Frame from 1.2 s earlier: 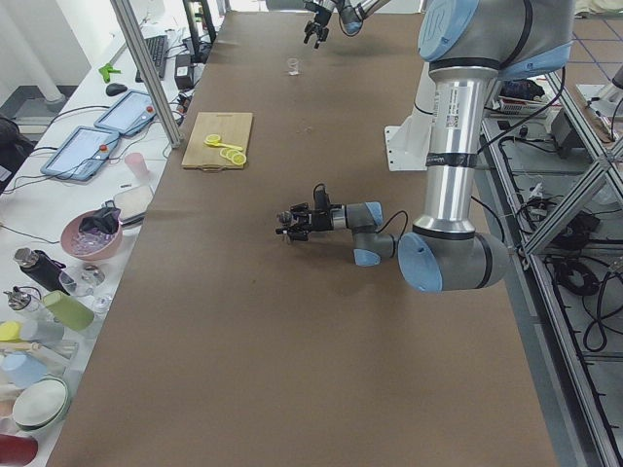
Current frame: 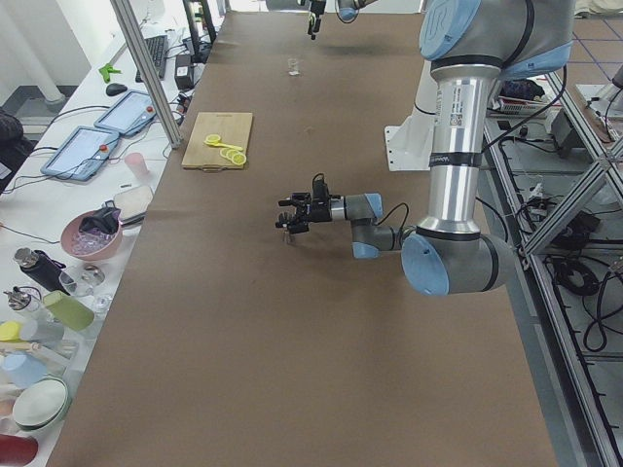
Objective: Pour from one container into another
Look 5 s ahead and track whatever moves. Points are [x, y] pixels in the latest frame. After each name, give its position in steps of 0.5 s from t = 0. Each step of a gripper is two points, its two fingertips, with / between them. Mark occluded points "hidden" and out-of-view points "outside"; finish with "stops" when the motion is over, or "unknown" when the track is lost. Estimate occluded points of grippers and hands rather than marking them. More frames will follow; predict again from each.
robot's left gripper: [275, 224]/[279, 204] [277, 215]/[282, 195] [274, 201]/[282, 181] [274, 200]/[284, 180] [250, 187]/[263, 171] [226, 183]/[242, 170] [220, 178]/[238, 164] [227, 191]/[245, 172] [241, 229]/[258, 205] [265, 282]/[276, 252] [295, 330]/[305, 297]
robot's right gripper: [313, 40]/[310, 35] [313, 31]/[315, 25] [319, 23]/[324, 16] [325, 17]/[325, 10] [326, 10]/[327, 1] stops

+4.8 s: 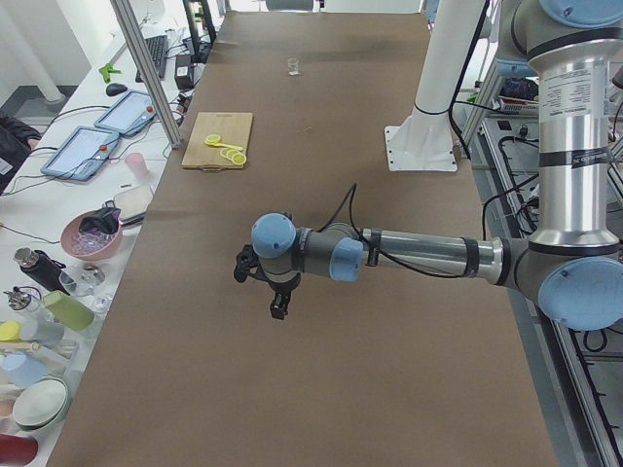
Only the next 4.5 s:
robot's left gripper: [285, 313]/[295, 282] [304, 349]/[313, 314] [315, 363]/[322, 327] [299, 357]/[306, 320] [290, 350]/[295, 313] stops

